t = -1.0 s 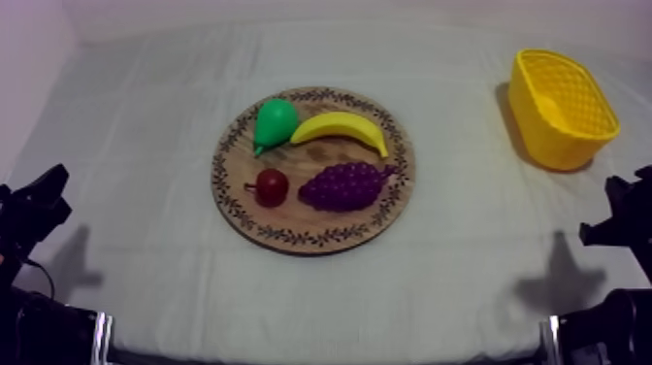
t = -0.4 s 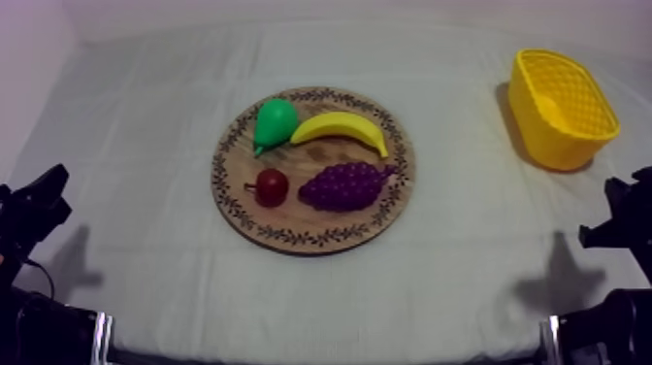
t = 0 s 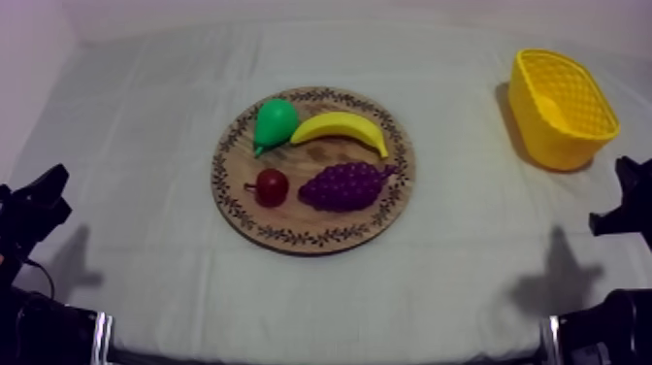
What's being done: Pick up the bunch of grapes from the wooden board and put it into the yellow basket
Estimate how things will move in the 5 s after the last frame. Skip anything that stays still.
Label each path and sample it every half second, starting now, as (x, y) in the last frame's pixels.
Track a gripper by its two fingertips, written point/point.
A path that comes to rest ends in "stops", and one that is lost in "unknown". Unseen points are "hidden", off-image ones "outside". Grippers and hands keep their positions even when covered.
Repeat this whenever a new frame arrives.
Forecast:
purple bunch of grapes: (345, 187) (345, 187) (345, 187) (345, 187) (345, 187) (345, 187) (345, 187) (345, 187) (345, 187) (344, 184) (419, 118)
robot's right gripper: (626, 168)/(626, 168) (648, 79)/(649, 79) outside outside (413, 7)/(413, 7) (358, 90)/(359, 88) (339, 150)/(352, 80) (332, 168)/(348, 101) (345, 193)/(359, 134) (347, 201)/(357, 155) (359, 158)/(372, 120)

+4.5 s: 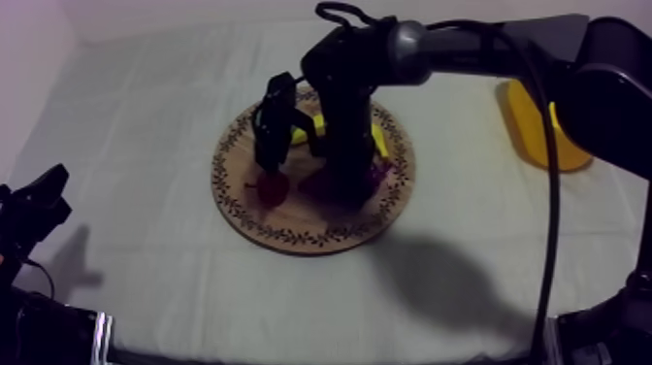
purple bunch of grapes: (344, 184) (419, 118) (494, 52) (564, 6) (597, 42) (574, 91) (559, 117) (559, 122) stops
robot's right gripper: (347, 201)/(357, 155) (359, 158)/(372, 120) (436, 38)/(465, 9) outside (580, 42)/(615, 43) (553, 90)/(586, 88) (544, 87)/(588, 85) (581, 64)/(623, 63) (616, 85)/outside (610, 125)/(648, 121) (607, 176)/(625, 175)

